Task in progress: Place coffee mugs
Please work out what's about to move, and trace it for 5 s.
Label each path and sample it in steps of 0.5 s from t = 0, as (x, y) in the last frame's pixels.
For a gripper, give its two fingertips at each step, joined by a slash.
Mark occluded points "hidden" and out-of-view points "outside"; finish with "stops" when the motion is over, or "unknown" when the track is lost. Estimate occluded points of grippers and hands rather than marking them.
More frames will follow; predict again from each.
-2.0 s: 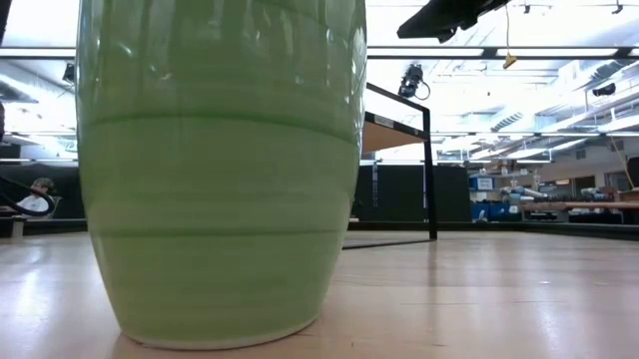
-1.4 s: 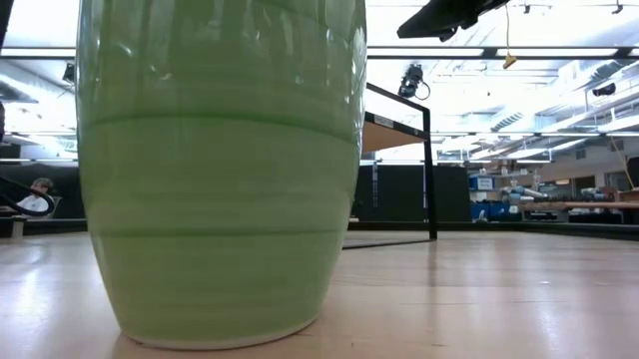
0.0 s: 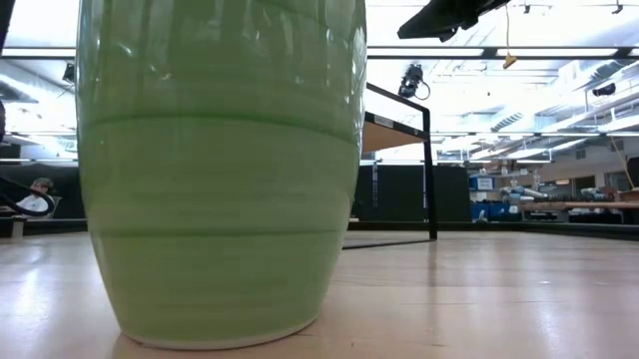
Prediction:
robot's left gripper: (290, 44)/(290, 42) (305, 20)/(305, 17) (299, 33)/(300, 29) (298, 35)/(299, 31) (302, 46)/(303, 42) (304, 56)/(308, 45) (312, 34)/(317, 18) (280, 7)/outside (244, 22)/(245, 14) (234, 49)/(236, 41) (241, 55)/(242, 45)

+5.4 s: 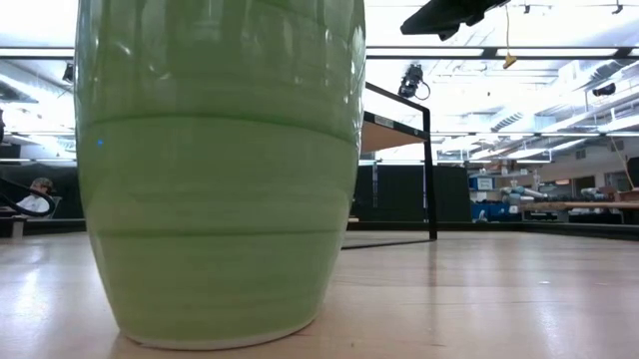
light green ceramic mug: (221, 160) (221, 160) (221, 160) (221, 160) (221, 160) (221, 160) (221, 160) (221, 160) (229, 157) (314, 139) (360, 82)
robot's left gripper: (253, 45)/(254, 31) (266, 41)/(267, 27) (274, 41)/(276, 28) (268, 23)/(269, 10) outside outside outside outside outside outside outside
robot's right gripper: (406, 26)/(404, 29) (406, 25)/(404, 29) (406, 25)/(404, 28) (407, 26)/(404, 29) (407, 2)/(403, 6) outside outside outside (396, 14)/(333, 9) (416, 81)/(408, 80) outside

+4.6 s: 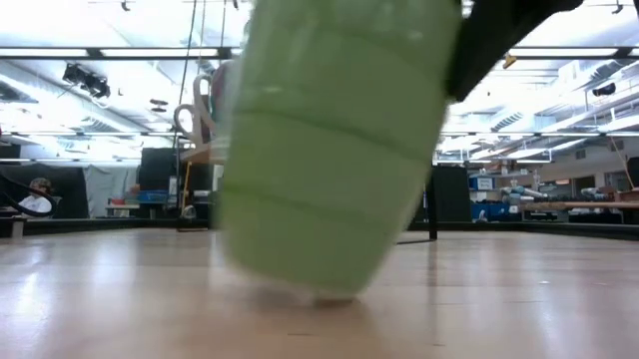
light green ceramic mug: (334, 135) (366, 68) (398, 2) (390, 41) (382, 76) (377, 84) stops
robot's left gripper: outside outside outside outside outside outside outside outside (195, 22)/(191, 12) (189, 38)/(185, 28) (177, 56)/(171, 45)
robot's right gripper: (442, 83)/(433, 82) outside outside (406, 25)/(404, 26) (393, 50)/(392, 51) (391, 66)/(389, 68) (389, 57)/(382, 61) (406, 24)/(398, 31) (426, 19)/(422, 25) (448, 23)/(444, 29) (468, 56)/(465, 62)

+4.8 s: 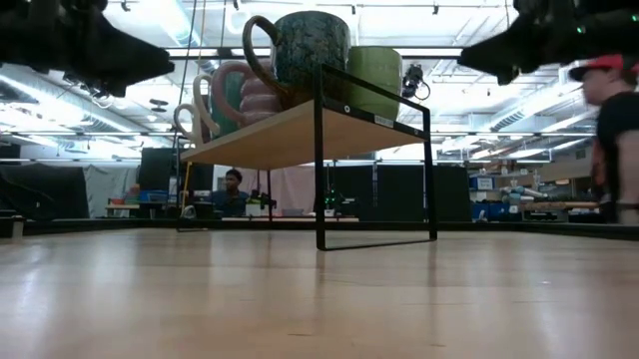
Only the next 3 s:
robot's left gripper: (183, 65)/(179, 57) (170, 62)/(162, 50) (160, 54)/(146, 39) stops
robot's right gripper: (458, 50)/(455, 55) (476, 61)/(473, 67) (479, 55)/(476, 62) stops

